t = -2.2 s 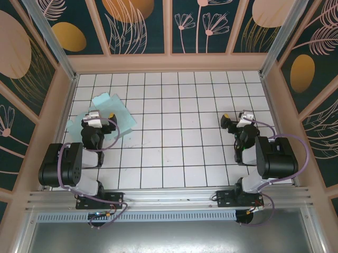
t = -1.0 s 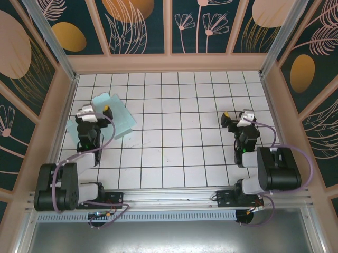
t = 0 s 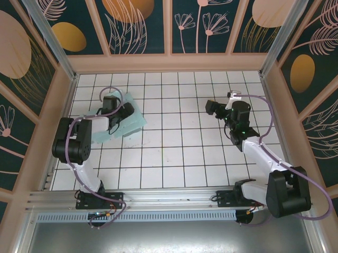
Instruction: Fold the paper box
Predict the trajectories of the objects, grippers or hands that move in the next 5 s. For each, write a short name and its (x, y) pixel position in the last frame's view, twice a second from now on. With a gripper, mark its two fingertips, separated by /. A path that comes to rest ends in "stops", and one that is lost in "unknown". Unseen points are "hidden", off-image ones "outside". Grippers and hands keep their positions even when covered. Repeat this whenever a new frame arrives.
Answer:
light blue paper box: (115, 119) (147, 116) (160, 115) (165, 121) (171, 127) (170, 128) (170, 128) (174, 122) (176, 119) stops
robot's left gripper: (118, 116)/(130, 109) (163, 114)/(176, 110) (147, 105)/(159, 101) (153, 118)/(161, 116) (156, 127)/(164, 124) (155, 128)/(164, 124) (154, 128)/(164, 124) (142, 127)/(157, 120) (139, 128)/(154, 121) (134, 128)/(150, 122) (132, 128)/(148, 121)
robot's right gripper: (210, 101)/(227, 103) (213, 101)/(228, 105) (206, 105)/(219, 111) (203, 103)/(214, 109) (198, 111)/(206, 115) (192, 122)/(198, 124) (193, 123)/(194, 123) (198, 114)/(199, 114) (201, 114)/(201, 114) (194, 113)/(194, 113) (197, 111)/(197, 111)

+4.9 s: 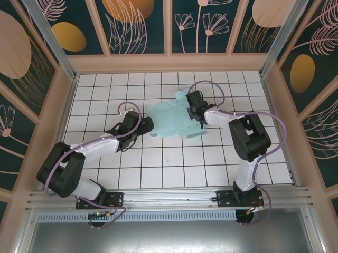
light blue paper box: (176, 116) (173, 119) (167, 117) (165, 116) (163, 122) stops
robot's left gripper: (133, 128)/(149, 122) (130, 127)/(146, 121) (145, 104)/(161, 99) (169, 83)/(181, 83) (180, 78)/(191, 79) (176, 94)/(187, 96) (178, 100)/(185, 99) (177, 103)/(184, 102) (178, 102)/(185, 100) (180, 103)/(182, 102) (178, 102)/(185, 100)
robot's right gripper: (198, 109)/(198, 109) (194, 112)/(194, 111) (192, 106)/(192, 106) (190, 107)/(190, 107) (185, 110)/(185, 110) (186, 110)/(186, 110) stops

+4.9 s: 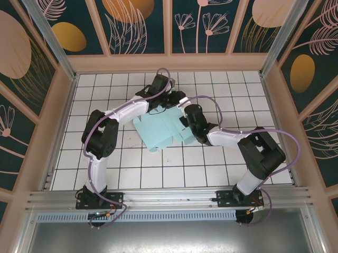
light blue paper box: (165, 121) (167, 121) (167, 118) (168, 120) (168, 122) (168, 124) (167, 126) (167, 127) stops
robot's left gripper: (178, 102)/(185, 100) (181, 102)/(183, 101) (182, 101)/(183, 101) (159, 104)/(174, 98) (134, 105)/(150, 103) (146, 110)/(160, 110) (156, 107)/(166, 108) (158, 112)/(166, 113) (161, 118)/(170, 119) (164, 121)/(172, 122) (165, 119)/(167, 120)

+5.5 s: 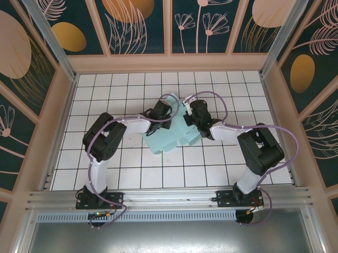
light blue paper box: (170, 126) (166, 132) (163, 138) (163, 140) (163, 140) (163, 138) (165, 133) (169, 125) (161, 134) (163, 140) (167, 140)
robot's left gripper: (164, 119)/(168, 120) (145, 103)/(160, 101) (141, 108)/(156, 105) (139, 110)/(155, 107) (139, 110)/(155, 107) (139, 110)/(155, 108) (129, 110)/(144, 105) (122, 113)/(137, 107) (115, 117)/(129, 109) (116, 118)/(129, 110) (119, 114)/(132, 107)
robot's right gripper: (189, 110)/(189, 110) (187, 110)/(187, 110) (179, 117)/(179, 117) (180, 121)/(183, 119) (181, 127)/(187, 123) (184, 124)/(184, 124) (183, 119)/(183, 119) (183, 108)/(183, 108) (170, 117)/(170, 117) (170, 123)/(170, 123) (174, 123)/(174, 123)

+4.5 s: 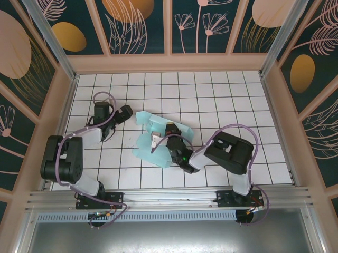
robot's left gripper: (116, 118)/(129, 110) (119, 114)/(132, 107) (128, 112)/(137, 108) (143, 118)/(150, 116) (145, 126)/(152, 125) (147, 125)/(155, 126) (153, 123)/(158, 126) (154, 124)/(158, 126) (156, 124)/(158, 126) stops

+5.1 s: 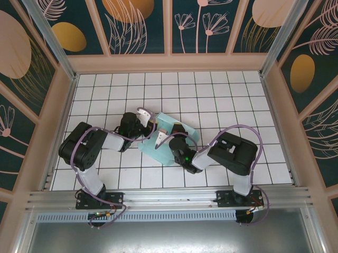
robot's left gripper: (158, 123)/(158, 124) (160, 125)/(160, 125) (161, 125)/(161, 125) (162, 129)/(162, 129) (163, 128)/(163, 128) (163, 127)/(165, 129) (165, 126)/(166, 127) (165, 125)/(167, 127) (164, 125)/(167, 127) stops
robot's right gripper: (176, 124)/(176, 123) (169, 131)/(173, 122) (167, 110)/(179, 103) (165, 112)/(174, 112) (164, 119)/(169, 119) (164, 119)/(168, 119) stops

